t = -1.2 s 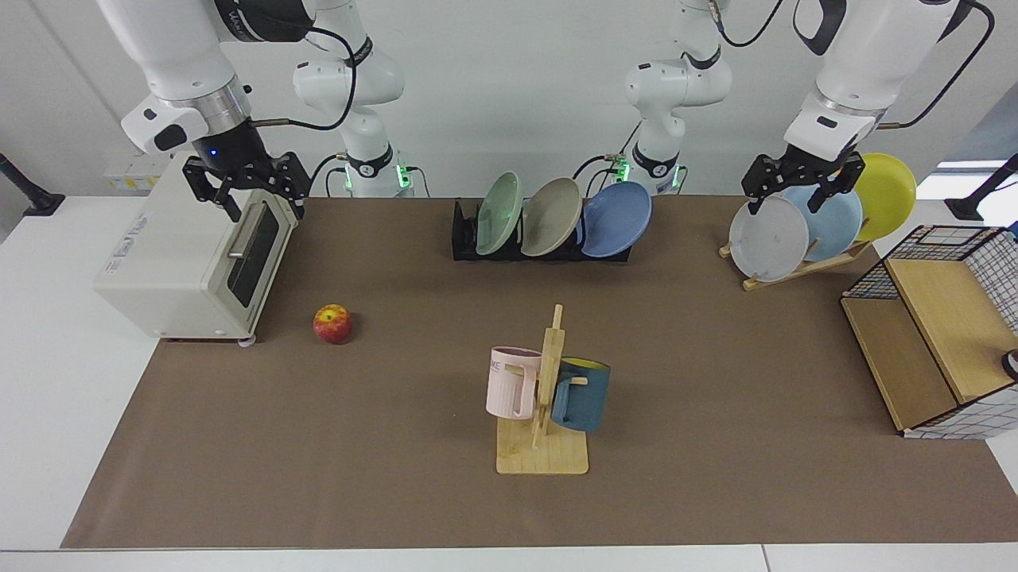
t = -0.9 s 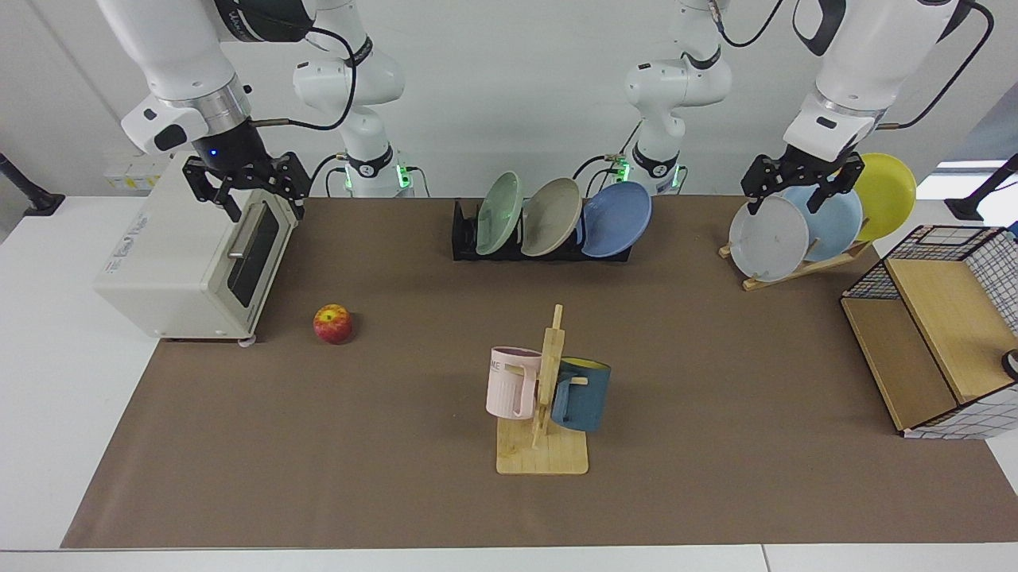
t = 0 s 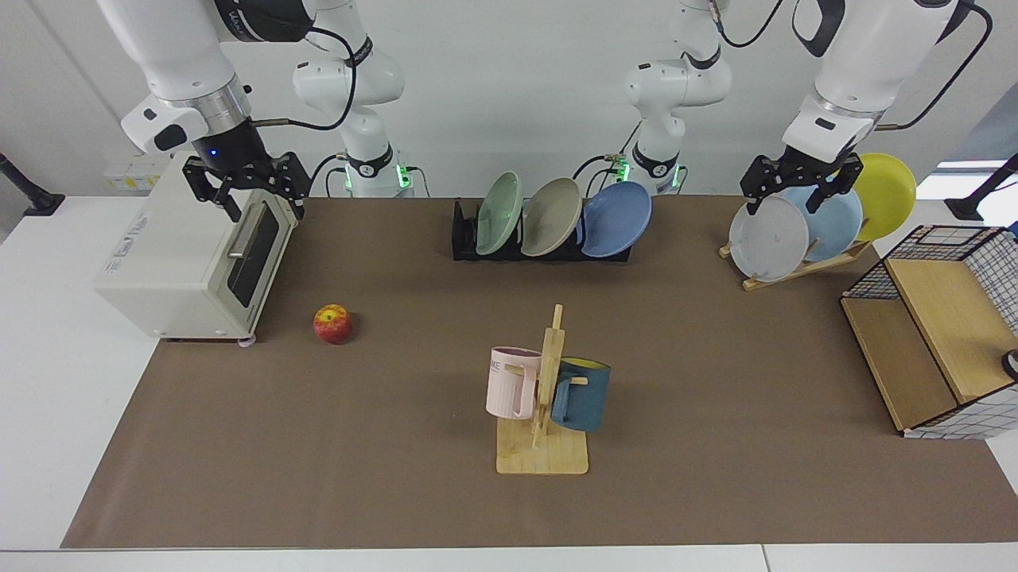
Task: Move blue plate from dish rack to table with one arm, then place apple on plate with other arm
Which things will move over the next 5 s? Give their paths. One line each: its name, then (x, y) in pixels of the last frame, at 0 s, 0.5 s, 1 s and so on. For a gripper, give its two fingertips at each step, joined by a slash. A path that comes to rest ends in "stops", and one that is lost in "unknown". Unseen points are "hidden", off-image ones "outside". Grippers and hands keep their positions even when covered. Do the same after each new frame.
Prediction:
blue plate: (614, 219) (614, 219) (614, 219) (614, 219) (614, 219) (616, 219) (627, 219) (635, 240) (580, 282) (544, 299) (528, 310)
robot's left gripper: (752, 213)/(808, 211) (733, 213)/(787, 208) (648, 208)/(693, 194) (638, 218)/(677, 202) (635, 217)/(661, 209) (647, 210)/(651, 209) (655, 192)/(658, 191) (676, 209)/(679, 207) (615, 268)/(618, 267) (572, 293)/(575, 292) (565, 296)/(578, 294)
robot's right gripper: (241, 220)/(300, 218) (241, 220)/(300, 218) (241, 220)/(300, 218) (241, 220)/(300, 218) (241, 220)/(300, 218) (241, 220)/(300, 218) (258, 238)/(313, 235) (292, 285)/(340, 282) (304, 307)/(349, 305) (313, 320)/(356, 319) (318, 329)/(357, 328)

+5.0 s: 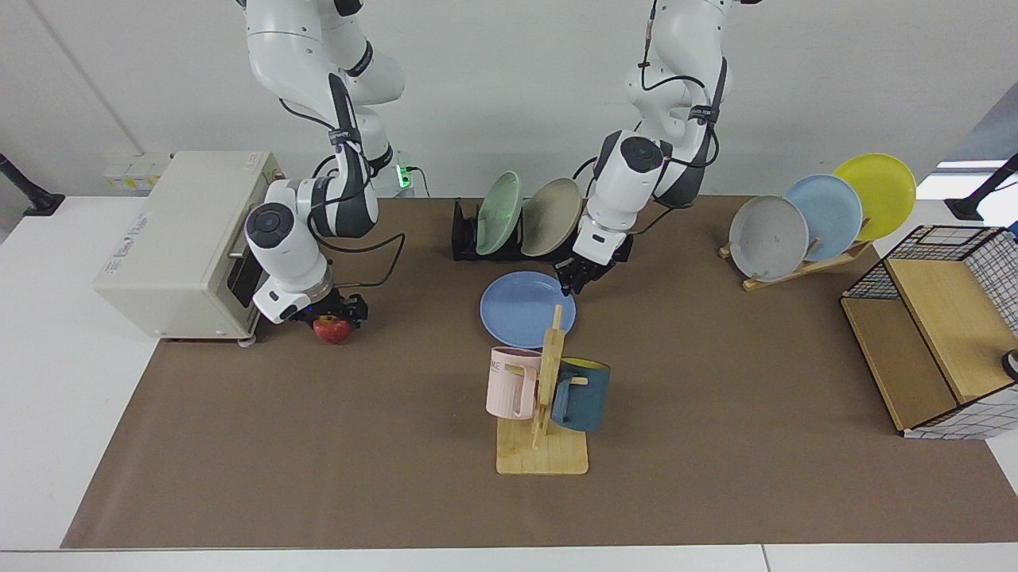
red apple: (332, 324) (329, 325) (311, 290) (368, 253) (469, 248) (518, 267) (527, 290) stops
robot's left gripper: (565, 295)/(574, 293) (599, 291)/(639, 282) (682, 247)/(730, 238) (756, 211)/(808, 205) stops
robot's right gripper: (317, 328)/(358, 326) (319, 333)/(351, 333) (300, 297)/(336, 296) (345, 265)/(382, 266) (467, 246)/(501, 253) (516, 275)/(548, 283) (515, 296)/(544, 305) (508, 297)/(541, 308) (514, 283)/(554, 294) (473, 250)/(521, 253) (321, 268)/(375, 264)

